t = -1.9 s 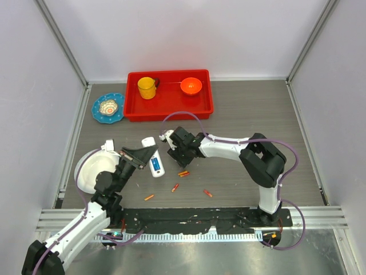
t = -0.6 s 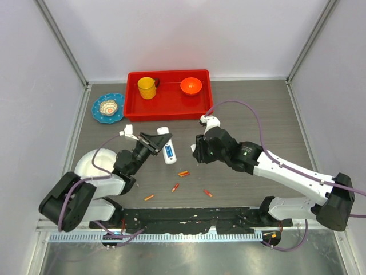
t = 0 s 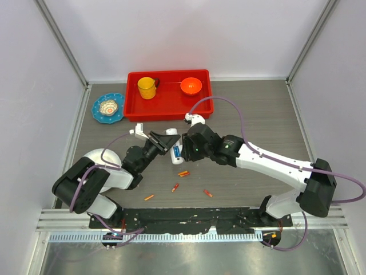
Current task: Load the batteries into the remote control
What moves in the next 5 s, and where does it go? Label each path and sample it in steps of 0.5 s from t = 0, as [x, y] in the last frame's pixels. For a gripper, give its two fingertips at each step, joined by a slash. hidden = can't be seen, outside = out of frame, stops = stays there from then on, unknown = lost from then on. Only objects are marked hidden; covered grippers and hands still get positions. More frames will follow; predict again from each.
robot's right gripper: [182, 155]/[188, 153] [178, 155]/[184, 154] [178, 156]/[183, 155] [178, 157]/[184, 156] [177, 156]/[183, 154] [177, 156]/[183, 155] [178, 156]/[184, 155] [175, 156]/[183, 154] [175, 157]/[185, 154] [173, 157]/[190, 152] [173, 149]/[191, 143]

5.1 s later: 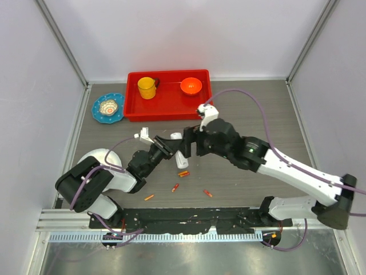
robot's left gripper: [182, 140]/[183, 139] [185, 139]/[185, 138] [189, 139]/[189, 138] [189, 138]/[189, 137] [190, 139]/[190, 138] [189, 139]/[189, 137] [189, 138]/[189, 137] [188, 137]/[188, 136] [188, 137]/[188, 136] [187, 137]/[187, 136] [183, 136]/[183, 130]
robot's right gripper: [178, 146]/[196, 140] [193, 150]/[204, 148] [188, 156]/[194, 154] [185, 160]/[191, 159] [182, 159]/[186, 158] [180, 156]/[184, 156] [179, 156]/[181, 156] [178, 157]/[181, 157] [178, 157]/[180, 157] [178, 156]/[180, 156] [183, 160]/[185, 159]

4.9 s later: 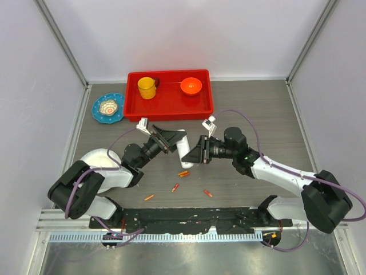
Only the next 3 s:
white remote control: [184, 149] hidden [230, 139] [230, 141] stops
robot's left gripper: [185, 137]/[185, 131] [162, 130]/[164, 124] [146, 144]/[155, 138] [144, 147]/[154, 142] [144, 149]/[155, 143] [144, 150]/[155, 144] [142, 152]/[156, 145]
robot's right gripper: [182, 160]/[184, 159] [226, 133]/[232, 133] [242, 146]/[246, 144] [239, 147]/[243, 145] [237, 150]/[245, 145] [227, 153]/[236, 148] [213, 141]/[224, 140]

